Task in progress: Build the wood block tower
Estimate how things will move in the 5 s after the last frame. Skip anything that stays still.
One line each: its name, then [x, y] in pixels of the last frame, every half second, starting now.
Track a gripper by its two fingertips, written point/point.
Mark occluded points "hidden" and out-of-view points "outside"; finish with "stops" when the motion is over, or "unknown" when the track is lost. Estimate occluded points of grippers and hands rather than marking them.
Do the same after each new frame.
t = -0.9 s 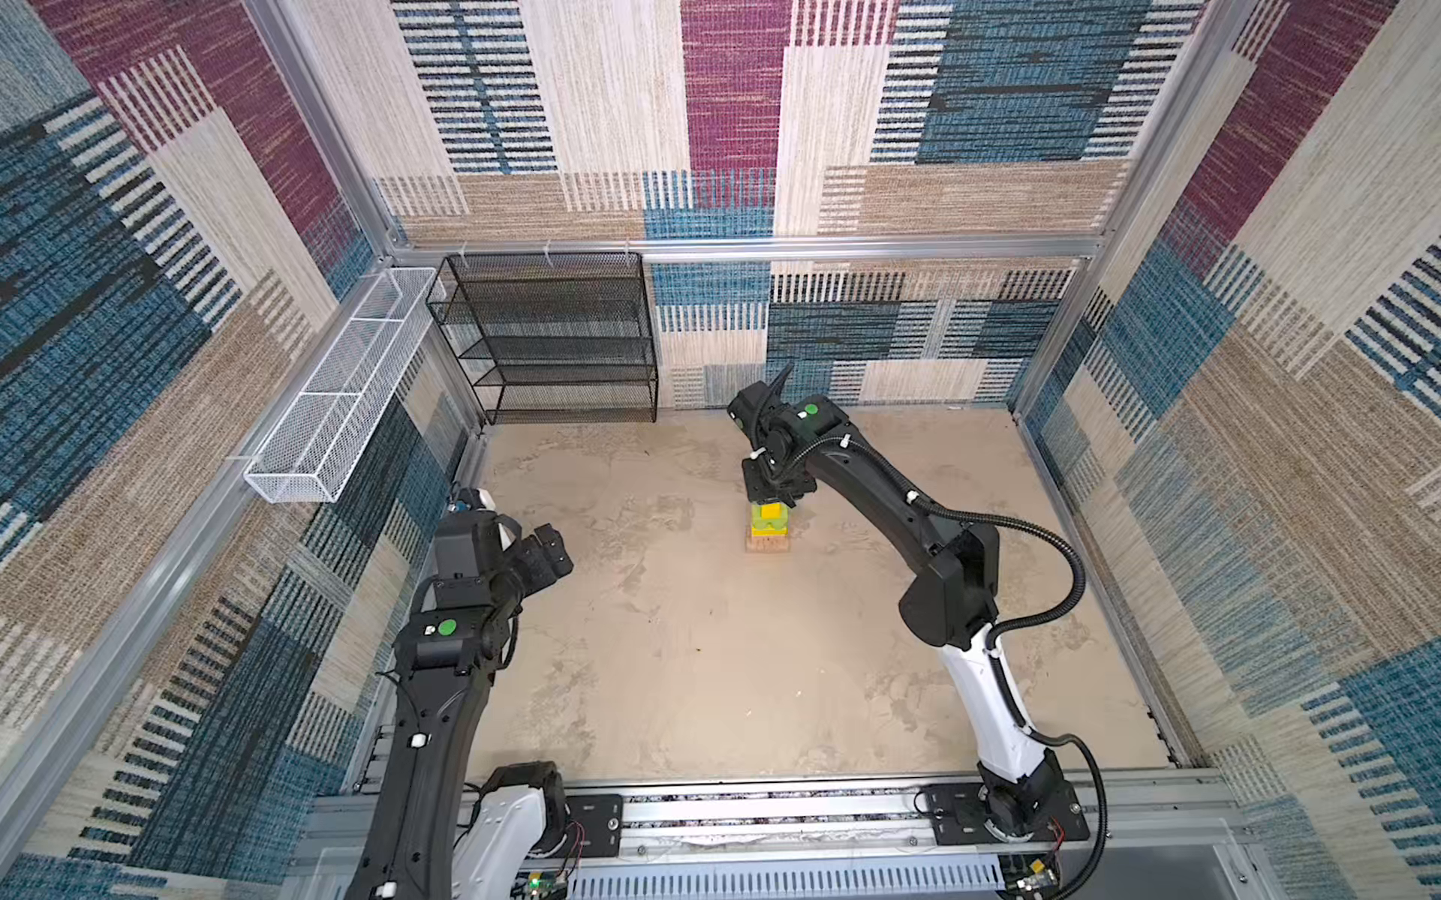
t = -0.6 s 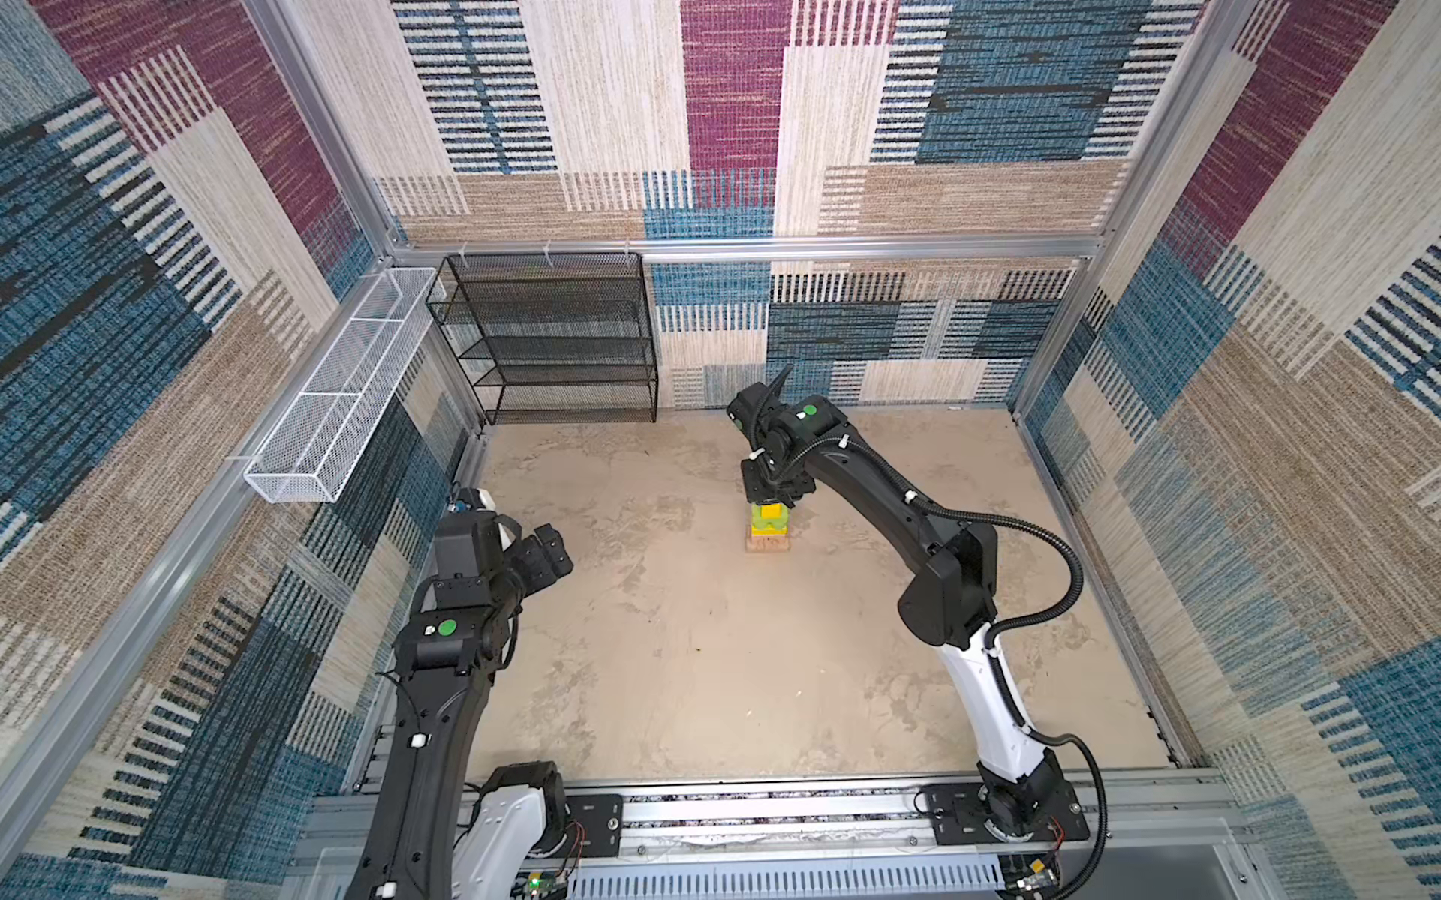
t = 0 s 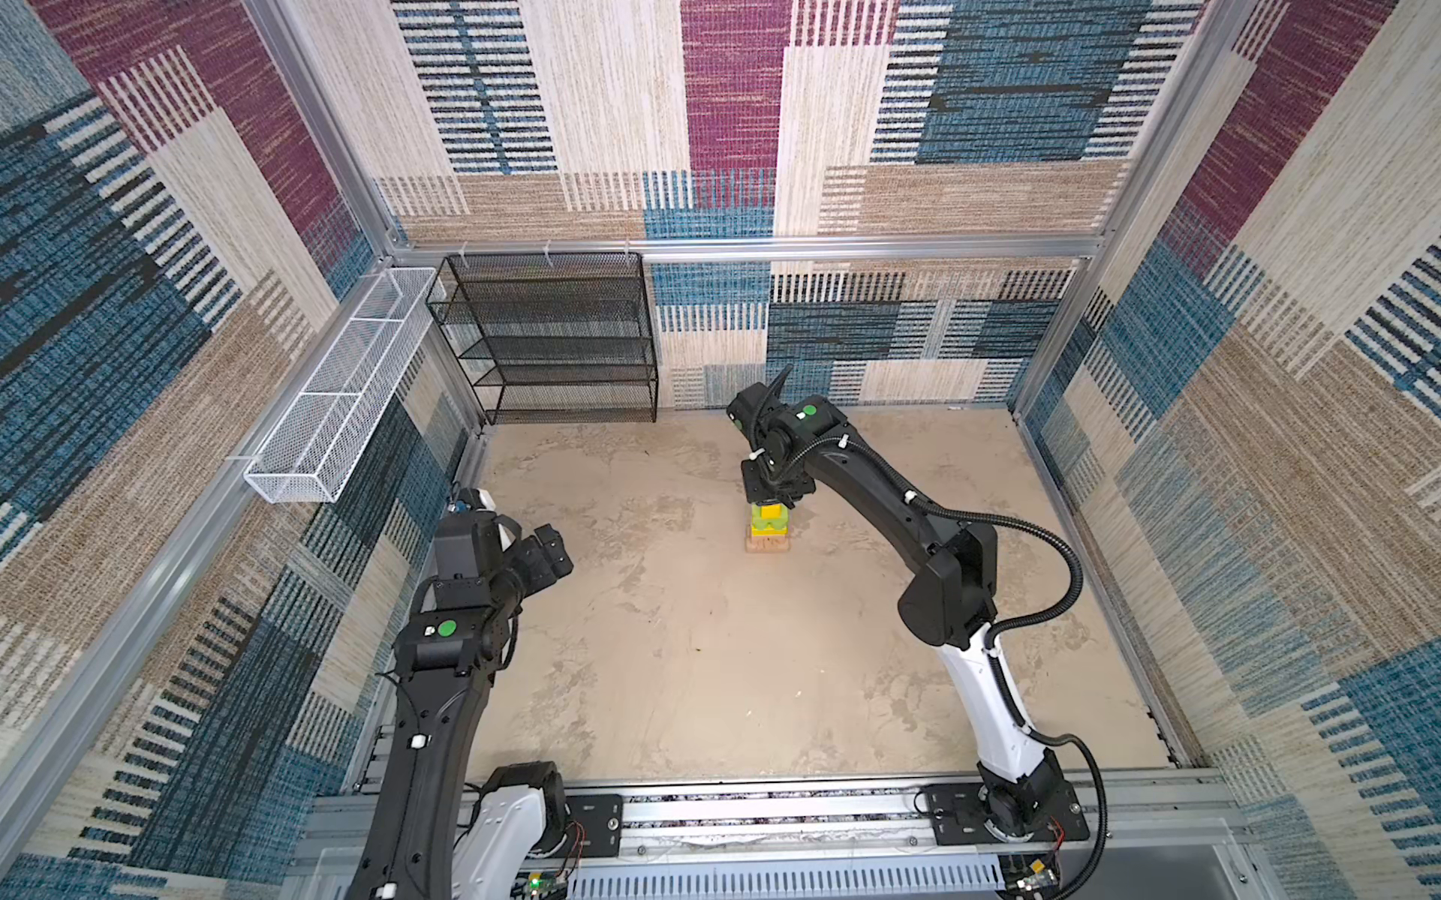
robot's left gripper: [503, 564]/[557, 537] [503, 564]/[557, 537] [503, 563]/[557, 537] [503, 563]/[557, 537] [503, 563]/[557, 537] [503, 563]/[557, 537] [503, 563]/[557, 536] [506, 559]/[562, 531] [522, 552]/[578, 524] [530, 553]/[585, 529] [530, 568]/[587, 553]
robot's right gripper: [763, 497]/[777, 495] [762, 498]/[778, 496] [760, 498]/[780, 496] [762, 497]/[779, 495] [762, 497]/[780, 495] [754, 497]/[787, 495] [747, 472]/[803, 471] [773, 450]/[834, 449] [881, 457]/[941, 471] [922, 489]/[983, 500] [936, 507]/[994, 518]

